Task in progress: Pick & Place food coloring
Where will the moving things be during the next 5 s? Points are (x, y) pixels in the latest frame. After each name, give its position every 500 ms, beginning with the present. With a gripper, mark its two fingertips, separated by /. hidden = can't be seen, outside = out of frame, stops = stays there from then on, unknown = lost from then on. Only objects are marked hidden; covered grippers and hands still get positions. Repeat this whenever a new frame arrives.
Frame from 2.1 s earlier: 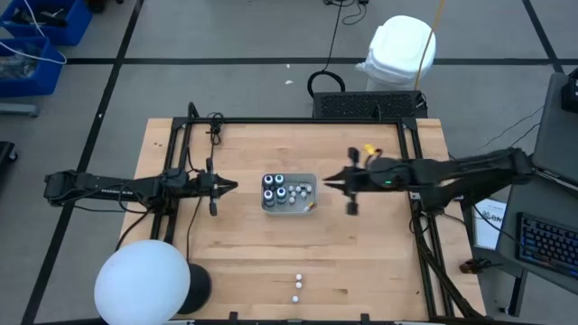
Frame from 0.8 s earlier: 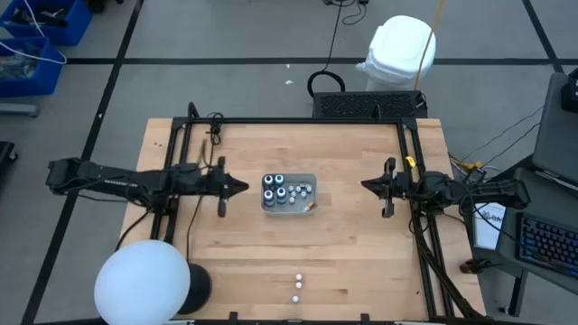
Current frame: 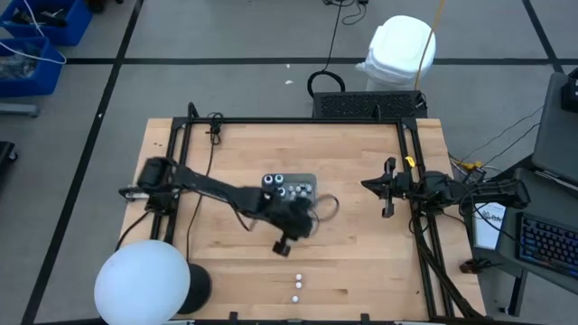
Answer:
robot's left gripper: (309, 234)/(308, 236) (304, 255)/(298, 265) (304, 269)/(296, 281) (298, 285)/(290, 296) (299, 300)/(290, 311) (303, 299)/(294, 309) (301, 297)/(292, 308) (299, 295)/(291, 305) (301, 296)/(293, 306) (298, 301)/(295, 305) (304, 271)/(301, 275)

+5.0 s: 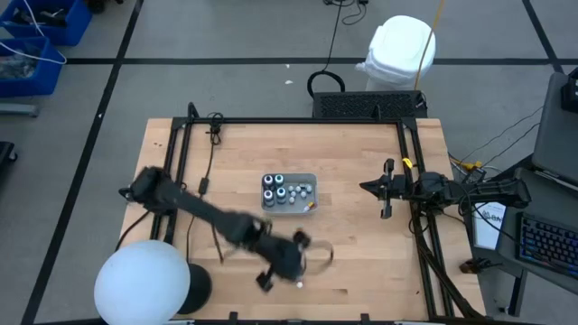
robot's left gripper: (304, 271)/(301, 275) (317, 200)/(316, 204) (310, 182)/(309, 186) (307, 180)/(306, 184) (307, 182)/(307, 186) (313, 175)/(311, 184) (300, 233)/(297, 238) (304, 265)/(301, 271) (307, 271)/(300, 280) stops

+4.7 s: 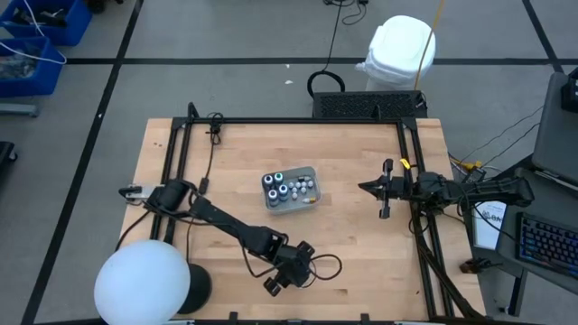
robot's left gripper: (305, 275)/(297, 283) (304, 275)/(299, 281) (303, 277)/(301, 279) (311, 261)/(308, 264) (308, 242)/(306, 245) (311, 197)/(310, 200) (312, 194)/(312, 197) (311, 199)/(311, 202) (310, 199)/(309, 207) (295, 207)/(294, 212) (270, 230)/(270, 230)
robot's right gripper: (358, 186)/(358, 186) (358, 186)/(358, 186) (358, 186)/(358, 186) (358, 186)/(358, 186) (358, 186)/(358, 186) (358, 186)/(358, 186) (358, 186)/(358, 186) (358, 186)/(358, 186) (358, 186)/(358, 186) (358, 187)/(358, 187) (355, 202)/(355, 202)

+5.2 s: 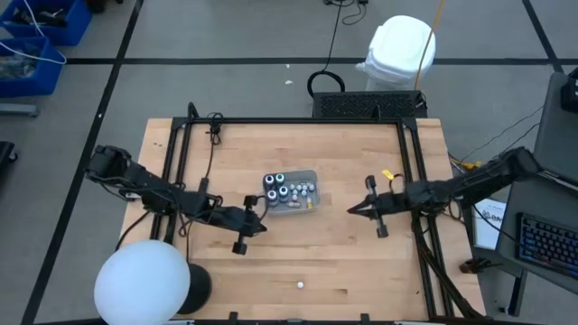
small white-capped food coloring bottle: (300, 285) (300, 285) (300, 285) (300, 285) (300, 285) (300, 285) (299, 269) (297, 226) (295, 197) stops
robot's right gripper: (348, 209)/(348, 209) (309, 244)/(309, 244) (306, 274)/(304, 271) (298, 294)/(292, 280) (297, 292)/(293, 281) (298, 289)/(296, 283) (296, 281)/(294, 278) (299, 203)/(300, 200) (299, 198)/(300, 196) (300, 196)/(301, 193) (300, 198)/(301, 191)

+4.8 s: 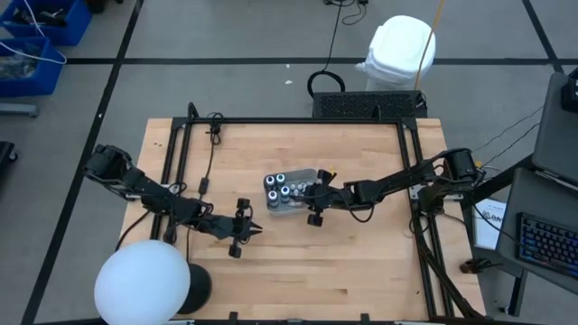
robot's left gripper: (264, 229)/(263, 232) (261, 224)/(261, 227) (259, 215)/(259, 215) (256, 210)/(256, 211) (260, 199)/(261, 199) (262, 193)/(263, 193) (262, 193)/(262, 193) (258, 191)/(258, 192) (230, 179)/(230, 179) (192, 167)/(192, 167) (185, 165)/(185, 165)
robot's right gripper: (300, 197)/(301, 192) (304, 194)/(305, 190) (334, 181)/(334, 181) (348, 179)/(348, 179) (332, 185)/(332, 185) (318, 194)/(318, 194) (316, 198)/(316, 198) (330, 190)/(330, 190) (366, 172)/(366, 172) (384, 166)/(384, 166) (381, 167)/(381, 167)

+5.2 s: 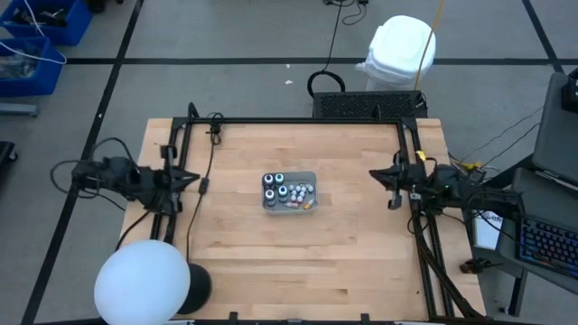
robot's left gripper: (201, 176)/(201, 176) (223, 187)/(223, 187) (228, 186)/(228, 187) (227, 180)/(227, 183) stops
robot's right gripper: (373, 169)/(373, 169) (366, 175)/(366, 175) (364, 177)/(364, 177) stops

